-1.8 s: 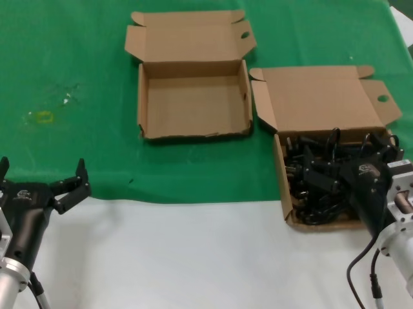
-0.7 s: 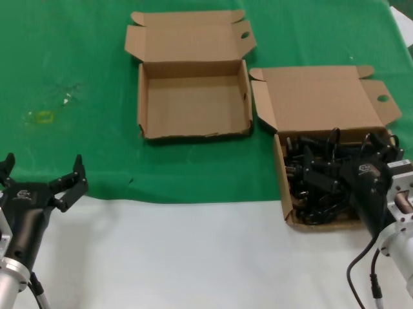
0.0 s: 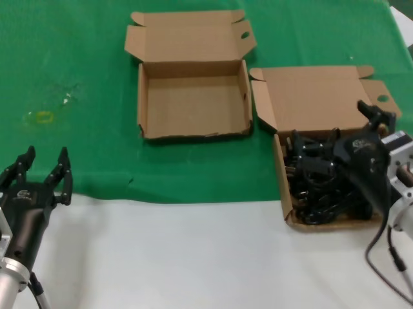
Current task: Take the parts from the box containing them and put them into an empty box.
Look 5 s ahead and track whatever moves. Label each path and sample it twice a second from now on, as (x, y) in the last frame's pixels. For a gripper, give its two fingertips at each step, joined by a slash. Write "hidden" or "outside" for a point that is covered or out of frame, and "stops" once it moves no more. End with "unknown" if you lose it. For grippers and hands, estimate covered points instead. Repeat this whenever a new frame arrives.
bundled black power cord: (341, 161) (341, 161) (341, 161) (341, 161) (341, 161) (341, 162) (341, 163) (339, 164) (336, 145) (325, 118) (287, 87)
robot's left gripper: (24, 156)/(63, 155) (38, 153)/(51, 153) (42, 153)/(47, 153) stops
robot's right gripper: (297, 135)/(358, 106) (307, 152)/(337, 89) (344, 182)/(328, 115) (364, 187)/(333, 129) (365, 193)/(333, 139) (353, 188)/(326, 141) (351, 185)/(332, 153) (341, 177)/(334, 164) (339, 165)/(335, 156) (318, 131)/(315, 121) (282, 89)/(279, 79)

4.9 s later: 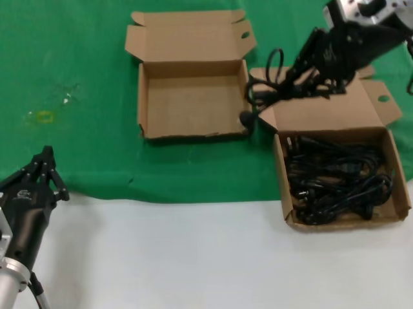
bundled black power cord: (292, 88) (264, 83) (236, 79) (215, 78) (207, 80) (198, 83) (199, 85) (201, 80) (201, 85) (199, 98) (199, 98)
robot's right gripper: (287, 96)/(284, 87) (261, 74)/(259, 64) (225, 77)/(223, 67) (208, 88)/(207, 78) (201, 89)/(200, 80) (191, 91)/(190, 82) (190, 96)/(189, 87) (193, 91)/(192, 82) (190, 84)/(189, 73) (188, 87)/(187, 66) (191, 97)/(188, 54)

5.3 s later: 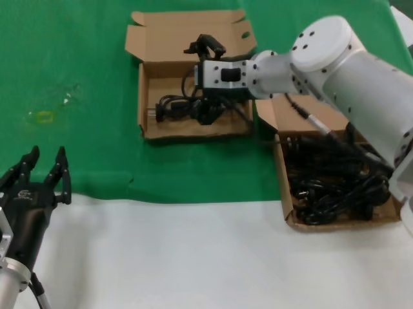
robot's left gripper: (37, 153)/(51, 153) (23, 156)/(63, 155) (11, 160)/(72, 159) (3, 164)/(77, 162) stops
robot's right gripper: (185, 110)/(184, 59) (159, 147)/(172, 90) (156, 158)/(187, 108) (188, 155)/(233, 118) (248, 151)/(303, 129) (306, 150)/(368, 137) stops

